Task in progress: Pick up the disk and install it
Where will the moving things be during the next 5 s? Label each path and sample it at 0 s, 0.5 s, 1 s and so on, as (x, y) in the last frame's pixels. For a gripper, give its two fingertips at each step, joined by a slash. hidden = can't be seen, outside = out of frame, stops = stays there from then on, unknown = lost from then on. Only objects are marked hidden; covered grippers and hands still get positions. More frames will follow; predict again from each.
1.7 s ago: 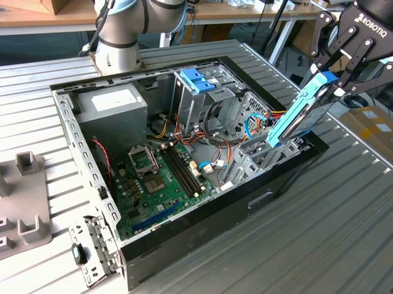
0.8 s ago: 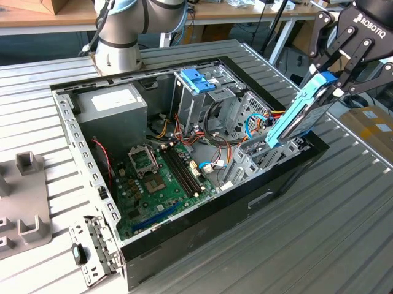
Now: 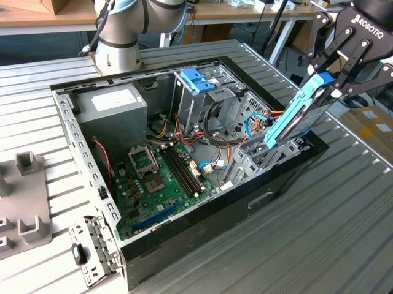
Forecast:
hard disk in blue caddy: (312, 107) (310, 107) (308, 108) (306, 109) (304, 109) (302, 108) (300, 107) (298, 107) (296, 107) stops
gripper: (309, 90)/(321, 102) (307, 90)/(319, 103) (305, 91)/(317, 103) (303, 92)/(315, 104) (301, 93)/(313, 105) (299, 91)/(311, 104) (297, 90)/(308, 102) (295, 90)/(307, 102) (293, 89)/(304, 101) (291, 90)/(303, 102) (290, 91)/(301, 102)

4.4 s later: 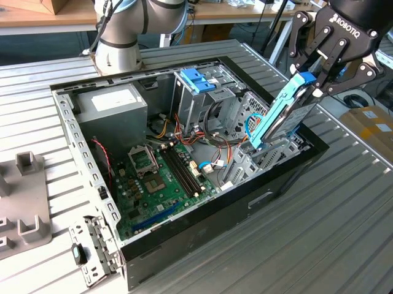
hard disk in blue caddy: (295, 107) (294, 107) (292, 108) (290, 109) (289, 110) (287, 111) (286, 112) (284, 114) (283, 115) stops
gripper: (292, 90)/(303, 102) (290, 90)/(302, 102) (289, 91)/(300, 103) (287, 93)/(298, 105) (285, 94)/(296, 106) (284, 94)/(295, 106) (282, 95)/(293, 107) (281, 97)/(292, 108) (280, 98)/(291, 110) stops

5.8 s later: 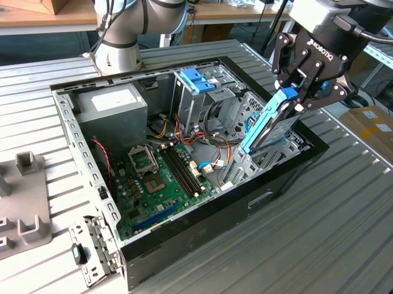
hard disk in blue caddy: (281, 119) (280, 121) (279, 122) (278, 124) (278, 125) (277, 126) (276, 127) (275, 128) (275, 130) (274, 131) (265, 142)
gripper: (277, 103)/(288, 115) (277, 104)/(287, 116) (276, 105)/(286, 117) (275, 107)/(285, 119) (274, 108)/(284, 120) (274, 109)/(284, 121) (273, 111)/(283, 122) (272, 112)/(282, 123) (271, 114)/(281, 125) stops

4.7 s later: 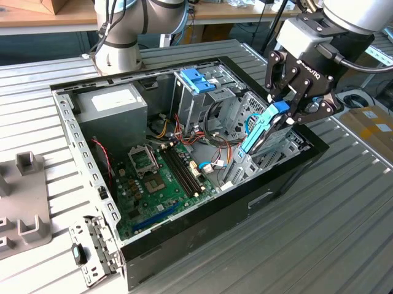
hard disk in blue caddy: (274, 132) (259, 148) (251, 160) (249, 164) stops
gripper: (270, 115)/(280, 126) (269, 114)/(281, 127) (269, 113)/(282, 128) (270, 111)/(283, 126) (274, 115)/(279, 121) (284, 115)/(284, 116) (291, 113)/(291, 113) (295, 111)/(295, 111) stops

